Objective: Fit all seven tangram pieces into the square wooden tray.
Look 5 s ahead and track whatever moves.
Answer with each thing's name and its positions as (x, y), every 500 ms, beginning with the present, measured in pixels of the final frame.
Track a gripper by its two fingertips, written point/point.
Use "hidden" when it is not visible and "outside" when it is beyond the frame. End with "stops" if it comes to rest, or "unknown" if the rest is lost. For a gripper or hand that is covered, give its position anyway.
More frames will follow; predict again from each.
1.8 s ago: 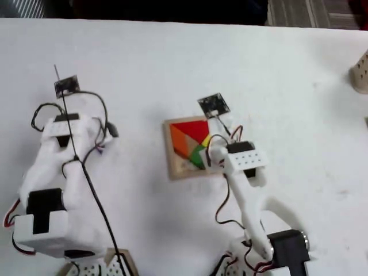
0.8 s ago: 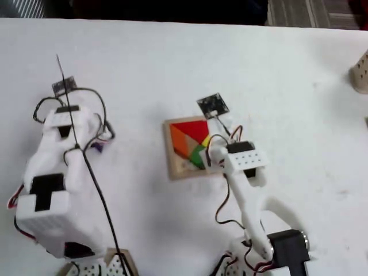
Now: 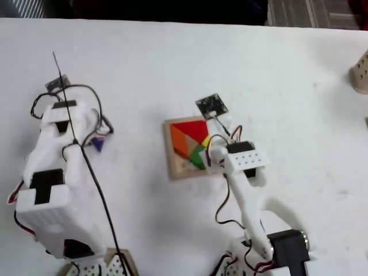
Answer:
purple triangle piece: (96, 141) (96, 141) (96, 141) (96, 141) (105, 137) (118, 132) hidden hidden hidden (190, 155) (190, 155)
left gripper: (89, 140)/(112, 132) (89, 140)/(112, 131) (89, 140)/(109, 132) (89, 139)/(106, 133) (99, 134)/(114, 133) (140, 136)/(152, 143) (182, 148)/(188, 163) (186, 150)/(190, 170) (155, 150)/(166, 163) (116, 151)/(135, 152) (103, 148)/(121, 147)
right gripper: (209, 159)/(216, 156) (209, 159)/(216, 156) (214, 159)/(221, 157) (218, 159)/(225, 157) (231, 159)/(238, 158) (250, 160)/(257, 160) (256, 160)/(263, 160) (256, 160)/(263, 160) (248, 156)/(255, 156) (239, 151)/(246, 150) (213, 148)/(220, 145)

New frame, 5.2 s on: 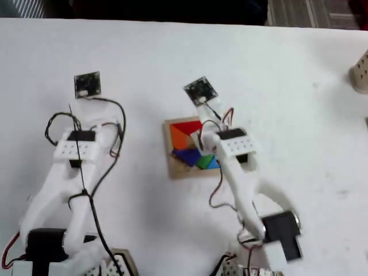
purple triangle piece: (190, 155) (189, 156) (186, 160) stops
left gripper: (98, 147)/(116, 144) (98, 147)/(116, 144) (98, 147)/(116, 144) (98, 147)/(116, 145) (98, 148)/(116, 145) (99, 148)/(117, 146) (99, 149)/(119, 147) (83, 150)/(103, 145) (77, 157)/(93, 151) (85, 167)/(98, 164) (97, 178)/(107, 179)
right gripper: (203, 146)/(210, 143) (201, 151)/(208, 148) (202, 158)/(209, 154) (205, 161)/(212, 157) (196, 164)/(203, 160) (187, 167)/(194, 163) (186, 168)/(193, 164) (210, 164)/(217, 161) (226, 172)/(233, 170) (235, 181)/(242, 179) (243, 189)/(251, 189)

